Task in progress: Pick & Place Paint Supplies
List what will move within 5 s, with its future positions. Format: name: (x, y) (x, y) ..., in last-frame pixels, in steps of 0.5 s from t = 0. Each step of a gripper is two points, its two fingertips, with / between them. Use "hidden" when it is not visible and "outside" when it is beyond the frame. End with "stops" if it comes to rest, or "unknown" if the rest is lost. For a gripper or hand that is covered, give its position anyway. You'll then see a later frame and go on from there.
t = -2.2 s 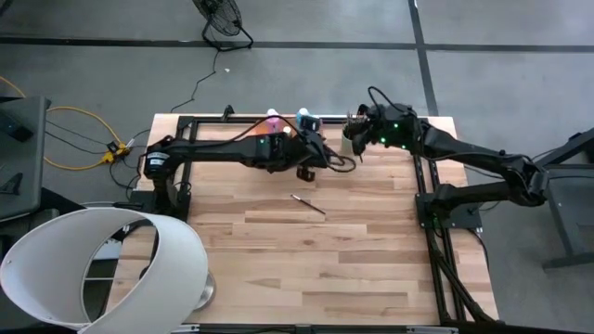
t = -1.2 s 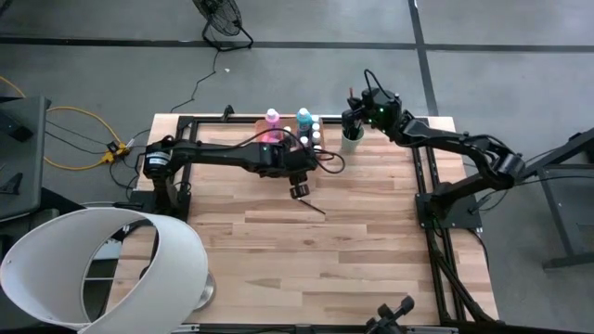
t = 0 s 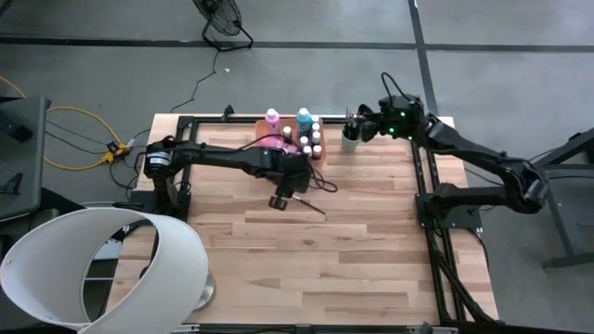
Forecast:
dark paintbrush with silver ferrule: (308, 204) (308, 204) (308, 204) (309, 204) (309, 204) (305, 198) (320, 185) (337, 176) (344, 173) stops
robot's left gripper: (297, 182)/(295, 190) (292, 187)/(290, 194) (295, 190)/(292, 196) (294, 193)/(291, 199) (293, 196)/(292, 199) (289, 192)/(289, 192) (309, 176)/(309, 176) (329, 153)/(329, 153) stops
robot's right gripper: (355, 119)/(362, 116) (358, 119)/(364, 115) (357, 125)/(363, 121) (356, 126)/(362, 122) (356, 126)/(362, 122) (354, 131)/(358, 127) (355, 144)/(358, 142) (350, 159)/(351, 158) (341, 163)/(339, 162) (329, 162)/(327, 160) (330, 157)/(330, 157)

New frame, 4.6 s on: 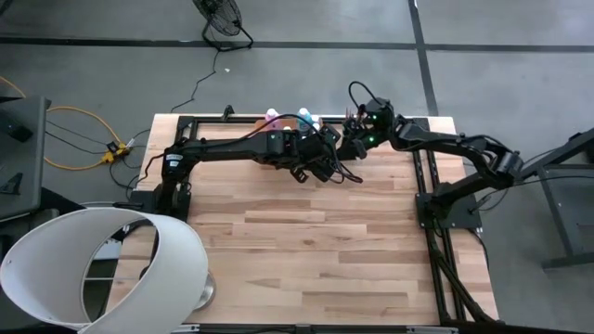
dark paintbrush with silver ferrule: (344, 173) (345, 170) (346, 161) (352, 142) (358, 123) (360, 113) (357, 116) (354, 122) stops
robot's left gripper: (328, 152)/(328, 152) (328, 152)/(328, 152) (324, 145)/(321, 153) (320, 151)/(319, 158) (328, 162)/(328, 165) (327, 176)/(328, 177) (305, 168)/(305, 169) (279, 162)/(280, 163) (267, 161)/(268, 161) (253, 158)/(254, 159) (247, 155)/(247, 156)
robot's right gripper: (329, 160)/(328, 159) (330, 158)/(330, 157) (328, 151)/(328, 151) (343, 107)/(343, 106) (357, 92)/(357, 91) (364, 98)/(364, 98) (356, 104)/(357, 104) (348, 111)/(352, 110) (344, 138)/(345, 135) (371, 161)/(369, 157) (381, 176)/(378, 170)

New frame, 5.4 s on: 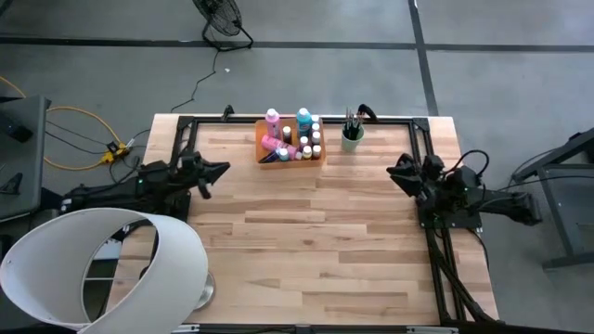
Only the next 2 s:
robot's left gripper: (231, 164)/(232, 164) (231, 175)/(231, 176) (230, 180)/(230, 181) stops
robot's right gripper: (388, 176)/(385, 170) (383, 180)/(380, 174) (380, 188)/(378, 181) (377, 192)/(375, 185) (377, 193)/(375, 186)

